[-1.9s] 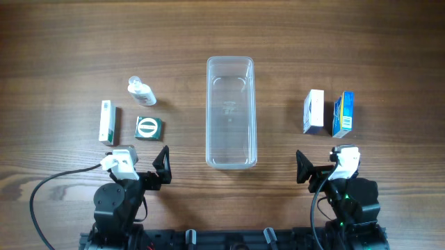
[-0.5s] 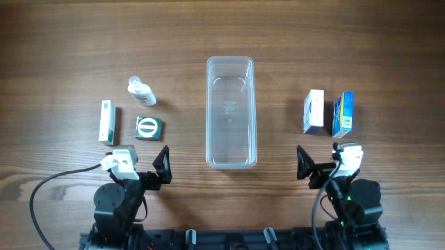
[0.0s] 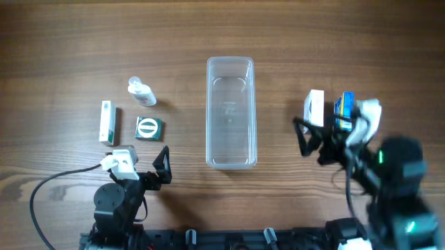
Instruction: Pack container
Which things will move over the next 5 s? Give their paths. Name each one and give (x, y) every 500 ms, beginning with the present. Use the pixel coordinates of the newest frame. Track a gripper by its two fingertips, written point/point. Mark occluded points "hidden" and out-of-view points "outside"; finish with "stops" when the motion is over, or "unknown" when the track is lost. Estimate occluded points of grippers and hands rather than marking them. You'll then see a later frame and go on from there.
white medicine box: (314, 112) (309, 103) (304, 94) (300, 85) (229, 81) hidden hidden hidden (229, 85) stops
robot's right gripper: (297, 120)/(329, 116) (303, 95)/(337, 102) (309, 111)/(324, 115) (295, 89)/(301, 88) (236, 93)/(239, 88) (234, 95)/(235, 89) (232, 88)/(232, 82) (232, 89)/(232, 83) (230, 86)/(234, 65) (303, 71)/(341, 69) (336, 106)/(359, 114)

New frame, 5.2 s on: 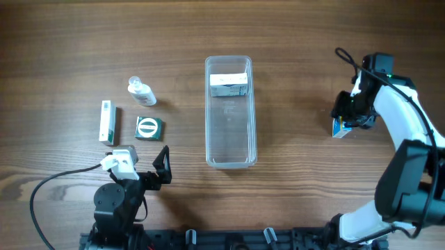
clear plastic container: (231, 112) (231, 112) (230, 112) (230, 112) (230, 112) (230, 112) (230, 112) (230, 112) (231, 111) (237, 107) (243, 104)
white medicine box: (229, 85) (229, 85) (227, 84) (224, 84) (224, 82) (223, 74) (224, 73) (224, 73) (226, 73) (233, 70) (239, 66)
blue and yellow box: (343, 115) (281, 72) hidden hidden hidden (225, 99) (225, 93) (225, 89) hidden hidden (239, 80)
robot's right gripper: (335, 115)/(350, 121) (302, 71)/(307, 70) (230, 108)/(230, 103) (234, 101)/(234, 96) (233, 104)/(233, 88) (232, 98)/(235, 76) (226, 107)/(226, 107) (221, 115)/(221, 115) (224, 97)/(224, 97) (240, 93)/(240, 93) (251, 82)/(251, 82)

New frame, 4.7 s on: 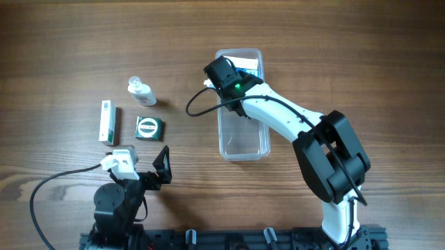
slim white and green box: (107, 123) (107, 123) (107, 123) (107, 123) (107, 123) (107, 123) (107, 123) (107, 123) (105, 125) (99, 97) hidden
robot's left gripper: (133, 148)/(166, 148) (133, 148)/(166, 148) (133, 148)/(166, 148) (139, 152)/(170, 152) (91, 140)/(131, 127) (76, 142)/(114, 123) (91, 130)/(121, 126) (89, 134)/(116, 130) (98, 129)/(111, 128) (86, 108)/(88, 108) (194, 94)/(195, 94)
robot's right gripper: (248, 87)/(248, 87) (253, 76)/(253, 76) (313, 72)/(349, 77) (356, 80)/(399, 98) (338, 76)/(371, 96) (334, 78)/(367, 98) stops

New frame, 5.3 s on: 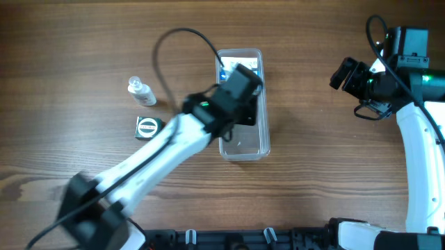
small white bottle: (143, 92) (143, 92) (143, 92) hidden hidden (143, 92) (144, 93) (149, 93) (177, 95) (226, 98) (241, 98)
robot's left gripper: (245, 106)/(246, 106) (251, 110)/(255, 110) (247, 110)/(259, 109) (147, 108)/(175, 104) (132, 116)/(160, 109) (107, 83)/(132, 75) (121, 84)/(145, 80) (131, 83)/(140, 82) (171, 68)/(180, 70) (236, 78)/(244, 82) (242, 80)/(249, 83)

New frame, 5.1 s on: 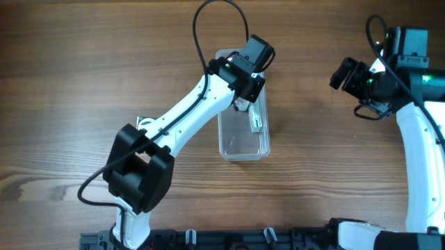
dark green box with round logo: (149, 128) (149, 128) (149, 128) (149, 128) (148, 129) (155, 121) (168, 107) hidden hidden (241, 125) (236, 129)
robot's left gripper: (243, 81)/(250, 85) (231, 78)/(252, 88) (136, 110)/(168, 109) (128, 129)/(159, 126) (135, 127)/(160, 127) (137, 130)/(159, 129) (149, 117)/(165, 115) (240, 119)/(258, 123) (236, 118)/(253, 120) (232, 113)/(260, 115) (211, 114)/(234, 116)

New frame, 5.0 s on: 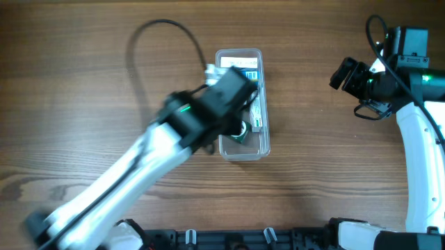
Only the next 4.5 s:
robot's left gripper: (211, 114)/(234, 116) (73, 159)/(118, 150) (94, 153)/(133, 137) (118, 144)/(151, 135) (133, 157)/(163, 152) stops
robot's right gripper: (334, 78)/(367, 98) (334, 78)/(367, 98) (334, 78)/(367, 98) (334, 78)/(367, 98) (334, 78)/(367, 98) (334, 78)/(367, 98) (338, 76)/(372, 95) (316, 128)/(355, 120) (301, 150)/(336, 140) (302, 149)/(337, 139)

